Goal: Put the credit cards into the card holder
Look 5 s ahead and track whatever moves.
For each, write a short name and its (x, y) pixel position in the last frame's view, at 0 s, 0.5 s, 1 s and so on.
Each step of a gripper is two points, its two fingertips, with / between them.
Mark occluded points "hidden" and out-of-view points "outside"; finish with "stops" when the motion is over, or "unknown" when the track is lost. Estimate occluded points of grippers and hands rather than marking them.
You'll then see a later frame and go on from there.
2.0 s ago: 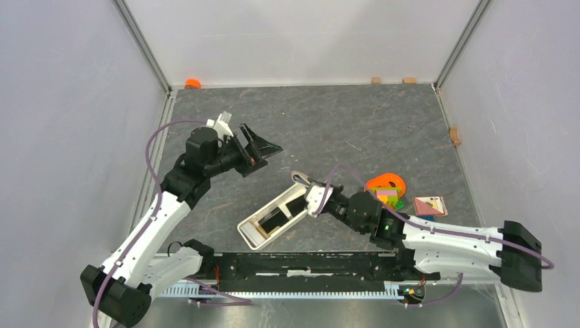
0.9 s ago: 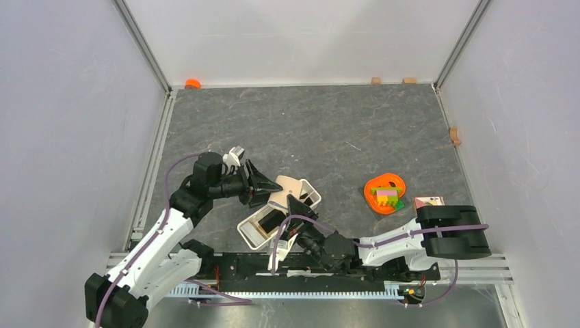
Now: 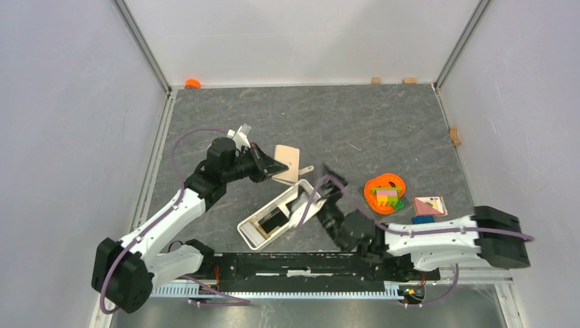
tan card holder: (287, 164) (302, 149) (327, 148) (326, 161) stops
robot's left gripper: (286, 168)/(287, 168) (297, 150)/(297, 150) (328, 150)/(328, 150) (325, 163)/(325, 163) stops
robot's right gripper: (300, 182)/(320, 163) (320, 141)/(342, 130) (343, 151)/(356, 153) (347, 168)/(356, 170) (342, 169)/(349, 170) (338, 160)/(345, 160) (338, 162)/(341, 162) (339, 163)/(339, 163) (331, 162)/(331, 162) stops

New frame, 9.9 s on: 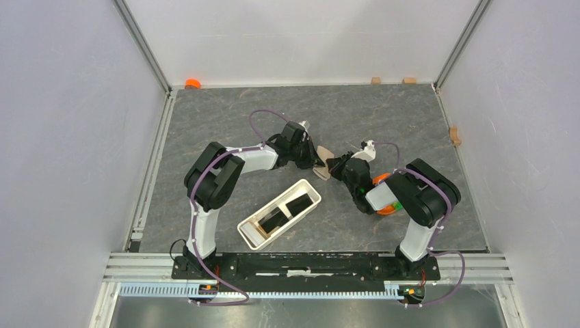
tan card holder: (324, 163) (323, 163) (323, 163) (322, 163) (320, 163) (318, 162) (317, 162) (318, 162) (310, 165) stops
robot's left gripper: (323, 166)/(324, 166) (323, 166)/(323, 166) (323, 167)/(323, 166) (322, 167)/(322, 166) (319, 166)/(320, 166) (318, 166)/(319, 165) (317, 165)/(317, 165) (316, 164)/(317, 164) (302, 166)/(314, 163) (257, 138)/(280, 135) (195, 150)/(224, 145)
robot's right gripper: (326, 162)/(326, 162) (326, 164)/(326, 164) (326, 164)/(326, 164) (325, 164)/(325, 164) (322, 164)/(322, 164) (319, 162)/(319, 162) (318, 162)/(318, 162) (323, 171)/(323, 171) (334, 169)/(341, 168) (357, 148)/(378, 145) (380, 149)/(405, 145)

